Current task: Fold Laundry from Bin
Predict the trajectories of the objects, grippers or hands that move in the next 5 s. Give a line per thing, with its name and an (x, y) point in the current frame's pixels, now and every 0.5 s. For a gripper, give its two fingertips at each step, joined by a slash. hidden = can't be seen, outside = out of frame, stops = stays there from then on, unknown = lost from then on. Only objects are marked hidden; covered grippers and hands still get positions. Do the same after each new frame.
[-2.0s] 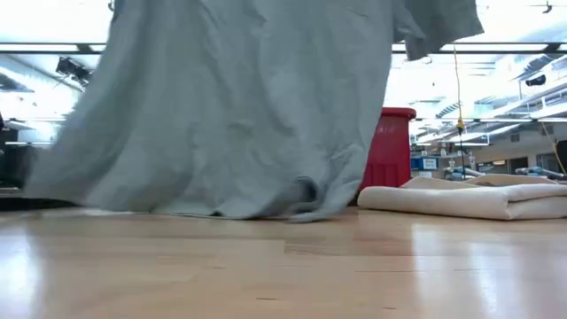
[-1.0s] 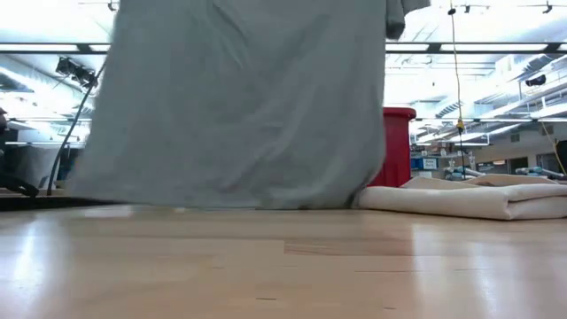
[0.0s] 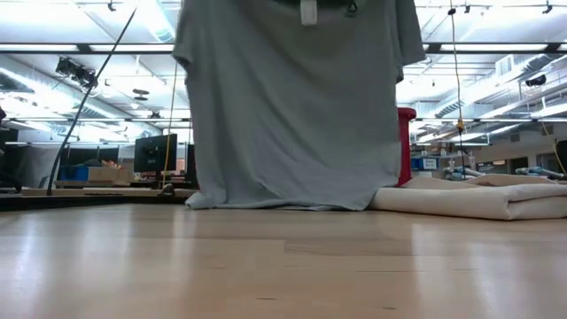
gray t-shirt: (297, 100) (292, 92) (303, 95) (323, 105) (318, 122) (275, 151) (288, 222) stops
robot's left gripper: outside outside outside outside outside outside outside (176, 146)/(169, 144) (186, 182)/(182, 184) (174, 218)/(169, 220) (165, 185)/(164, 185)
robot's right gripper: outside outside outside outside outside outside outside (405, 109)/(400, 118) (351, 195)/(349, 192) (359, 207)/(357, 204) (356, 187)/(356, 186)

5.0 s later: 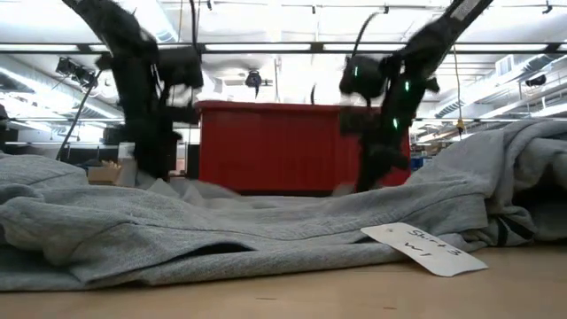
gray t-shirt: (288, 222) (246, 184) (225, 176) (223, 178) (195, 198) (197, 202) (219, 207) (259, 215) (258, 224) (251, 230) (248, 234)
robot's left gripper: (165, 185)/(164, 185) (171, 112)/(170, 113) (164, 132)/(163, 134) (156, 138)/(154, 139) (166, 123)/(167, 134) (165, 153)/(153, 152) (143, 160)/(125, 161) (173, 143)/(158, 137) (196, 204)/(172, 205) (17, 167)/outside (229, 149)/(207, 146)
robot's right gripper: (356, 187)/(356, 186) (352, 103)/(353, 103) (354, 116)/(353, 116) (353, 113)/(353, 112) (349, 118)/(353, 114) (315, 146)/(316, 146) (337, 222)/(333, 219) (482, 160)/(453, 171) (386, 165)/(377, 167) (391, 174)/(384, 174) (380, 161)/(375, 160)

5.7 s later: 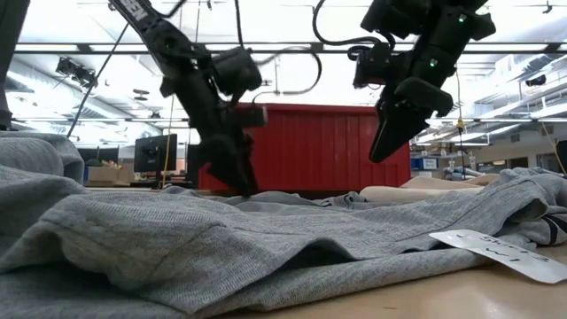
gray t-shirt: (244, 239) (244, 238) (238, 233) (230, 229) stops
robot's left gripper: (255, 192)/(247, 200) (257, 190)/(257, 191) (226, 160)/(226, 160) (198, 170)/(198, 170) (191, 173)/(191, 178) (193, 140)/(191, 137) (187, 203)/(173, 203) (171, 211)/(156, 212) (168, 212)/(153, 212) stops
robot's right gripper: (373, 162)/(370, 160) (370, 162)/(368, 161) (373, 199)/(370, 198) (386, 226)/(381, 223) (380, 212)/(375, 212) (375, 199)/(372, 197) (316, 176)/(316, 169) (299, 206)/(300, 198) (306, 209)/(306, 201) (308, 208)/(309, 206) (314, 188)/(314, 188)

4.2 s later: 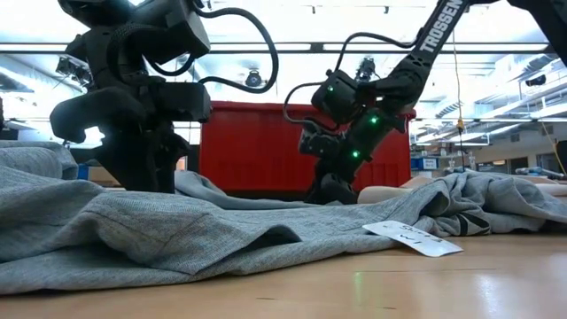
robot's left gripper: (168, 212)/(153, 213) (164, 213)/(149, 214) (163, 214)/(149, 214) (146, 217)/(126, 219) (106, 227)/(76, 229) (73, 238)/(30, 242) (54, 241)/(6, 246) (42, 243)/outside (48, 242)/outside (52, 241)/outside (59, 239)/(8, 246)
robot's right gripper: (307, 208)/(307, 203) (313, 202)/(313, 201) (316, 190)/(316, 190) (319, 187)/(319, 187) (329, 187)/(329, 187) (333, 167)/(333, 167) (339, 157)/(339, 157) (348, 151)/(349, 151) (353, 158)/(351, 155) (355, 174)/(352, 166) (354, 189)/(352, 184)

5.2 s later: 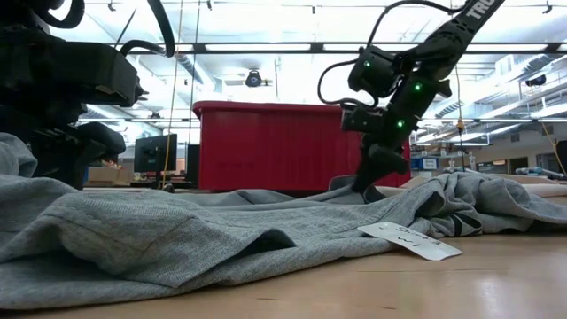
gray t-shirt: (226, 231) (226, 231) (227, 230) (229, 228) (229, 229) (227, 230) (224, 234) (223, 235) (229, 237) (236, 239) (244, 241)
robot's left gripper: (59, 239)/(8, 246) (60, 239)/(9, 245) (60, 239)/(9, 245) (58, 238)/(2, 245) (58, 237)/outside (35, 240)/outside (42, 232)/outside (101, 187)/(47, 172) (138, 104)/(76, 69) (181, 171)/(170, 180) (197, 193)/(191, 192)
robot's right gripper: (356, 190)/(356, 187) (368, 189)/(367, 185) (359, 182)/(359, 182) (336, 146)/(337, 145) (350, 154)/(358, 147) (350, 120)/(357, 116) (364, 126)/(367, 131) (361, 142)/(357, 152) (376, 222)/(369, 224) (423, 226)/(411, 227) (427, 181)/(413, 186)

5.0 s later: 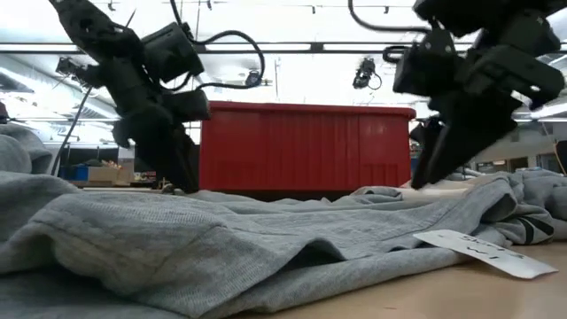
gray t-shirt: (244, 241) (244, 240) (244, 238) (247, 233) (262, 233) (270, 233) (270, 229) (270, 226) (267, 225) (264, 224) (261, 223)
robot's left gripper: (197, 193)/(191, 192) (220, 153)/(218, 153) (230, 200)/(218, 201) (192, 146)/(123, 109) (229, 190)/(203, 185) (215, 201)/(188, 195) (193, 227)/(164, 222) (171, 217)/(152, 219) (145, 198)/(126, 199) (157, 152)/(123, 142) (74, 91)/outside
robot's right gripper: (427, 181)/(413, 186) (392, 164)/(382, 167) (339, 149)/(338, 151) (317, 224)/(308, 218) (386, 218)/(364, 206) (306, 102)/(294, 112) (303, 227)/(295, 222) (273, 93)/(273, 93) (335, 119)/(332, 117) (410, 128)/(397, 133) (481, 169)/(459, 166)

